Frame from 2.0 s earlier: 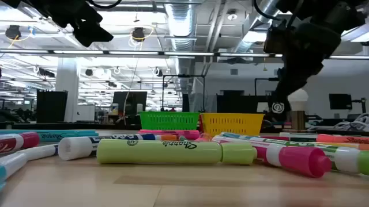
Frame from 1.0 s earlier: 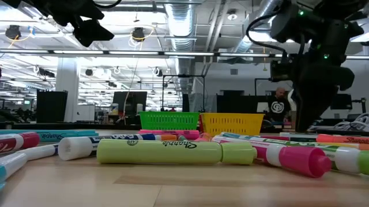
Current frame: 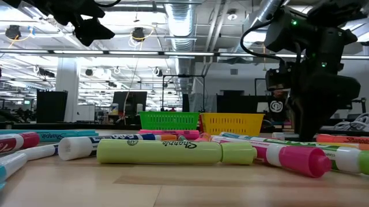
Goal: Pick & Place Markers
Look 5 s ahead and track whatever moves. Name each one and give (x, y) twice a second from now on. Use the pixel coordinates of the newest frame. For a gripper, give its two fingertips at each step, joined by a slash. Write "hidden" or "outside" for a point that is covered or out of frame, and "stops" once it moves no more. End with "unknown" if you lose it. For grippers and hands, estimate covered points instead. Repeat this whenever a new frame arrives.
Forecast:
dark-capped dry-erase marker: (302, 137) (300, 135) (268, 103) (229, 64) (217, 54) (222, 64) (218, 97) (217, 104) hidden hidden hidden
robot's left gripper: (114, 36)/(103, 17) (114, 36)/(104, 16) (115, 35)/(104, 15) (116, 34)/(105, 14) (116, 34)/(105, 14) (117, 34)/(107, 15) (118, 34)/(111, 16) (119, 34)/(112, 15) (119, 33)/(112, 14) (121, 30)/(114, 9) (119, 29)/(110, 8)
robot's right gripper: (305, 148)/(301, 147) (298, 140)/(298, 140) (257, 101)/(257, 103) (207, 48)/(208, 50) (207, 50)/(208, 52) (216, 62)/(217, 63) (210, 97)/(212, 98) (211, 106)/(213, 106) (212, 106)/(215, 106) (212, 87)/(215, 89) (215, 38)/(216, 43)

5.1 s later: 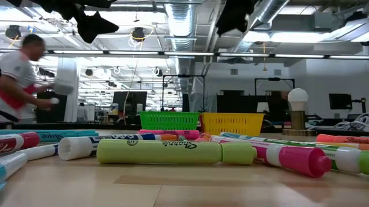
robot's left gripper: (118, 29)/(109, 6) (74, 49)/(63, 14) (93, 46)/(97, 13) (126, 69)/(134, 34) outside outside (181, 11)/outside (151, 63)/(163, 16) (125, 101)/(141, 71) (128, 137)/(147, 118) (131, 152)/(149, 139)
robot's right gripper: (217, 27)/(218, 33) (233, 36)/(234, 41) (228, 46)/(230, 51) (230, 44)/(231, 49) (244, 16)/(244, 26) outside/(255, 9) outside/(270, 8) (279, 11)/(276, 20) (273, 14)/(272, 21) stops

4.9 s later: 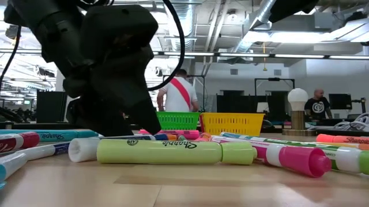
thick dark blue marker: (118, 146) (113, 145) (112, 145) (110, 145) (103, 145) hidden hidden hidden hidden hidden hidden
thin white and blue marker: (54, 149) (54, 149) (54, 149) (52, 149) (42, 148) (53, 149) (65, 150) (74, 151) (78, 151) stops
robot's left gripper: (131, 152)/(150, 139) (130, 153)/(147, 142) (126, 155)/(138, 149) (128, 155)/(134, 152) (129, 154)/(133, 151) (149, 108)/(153, 102) outside outside outside outside outside
robot's right gripper: (272, 15)/(270, 22) (272, 15)/(270, 22) (272, 15)/(270, 22) (272, 15)/(271, 22) (272, 15)/(271, 22) (272, 15)/(270, 22) outside outside outside outside outside

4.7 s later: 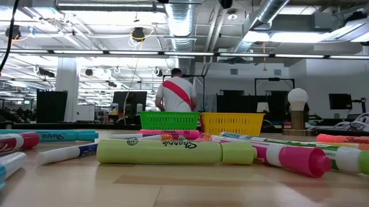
thick dark blue marker: hidden hidden hidden hidden hidden hidden (221, 59) (231, 100) (234, 103) hidden hidden
robot's left gripper: outside outside outside outside outside outside (151, 1)/outside (142, 40)/(149, 34) (151, 42)/(158, 33) (152, 40)/(159, 31) (157, 32)/(162, 20)
robot's right gripper: outside outside outside outside outside outside (204, 62)/(205, 64) (220, 107)/(221, 107) (228, 114)/(230, 113) (233, 114)/(236, 113) (227, 77)/(231, 78)

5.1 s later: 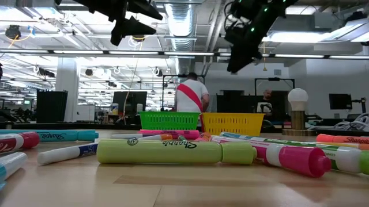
robot's left gripper: (157, 32)/(161, 19) (156, 33)/(158, 18) (116, 33)/(109, 8) (107, 16)/outside (107, 15)/outside (109, 16)/outside (109, 16)/outside (110, 17)/outside (111, 17)/outside (111, 18)/outside (110, 20)/outside
robot's right gripper: (228, 71)/(232, 73) (239, 62)/(243, 68) (221, 79)/(229, 87) (217, 120)/(225, 124) (224, 121)/(230, 124) (221, 120)/(233, 126) (225, 122)/(245, 130) (224, 124)/(241, 130) (225, 124)/(240, 130) (219, 122)/(234, 128) (223, 125)/(237, 130)

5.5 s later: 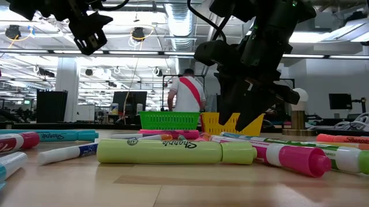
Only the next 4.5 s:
light blue dry-erase marker: (254, 140) (254, 140) (254, 141) (253, 141) (248, 137) (236, 121) (220, 99) (204, 77) (219, 88) (225, 99)
robot's left gripper: (110, 20)/outside (111, 19)/outside (111, 16)/outside (111, 17)/outside (110, 19)/outside (112, 20)/outside (114, 39)/(107, 18) (130, 52)/(129, 37) (133, 55)/(136, 43) (133, 53)/(138, 42)
robot's right gripper: (223, 125)/(237, 130) (223, 125)/(237, 130) (222, 124)/(236, 129) (220, 149)/(235, 153) (229, 145)/(235, 146) (216, 126)/(223, 128) (205, 93)/(210, 94) (192, 78)/(194, 79) (207, 91)/(209, 91) (211, 101)/(213, 101)

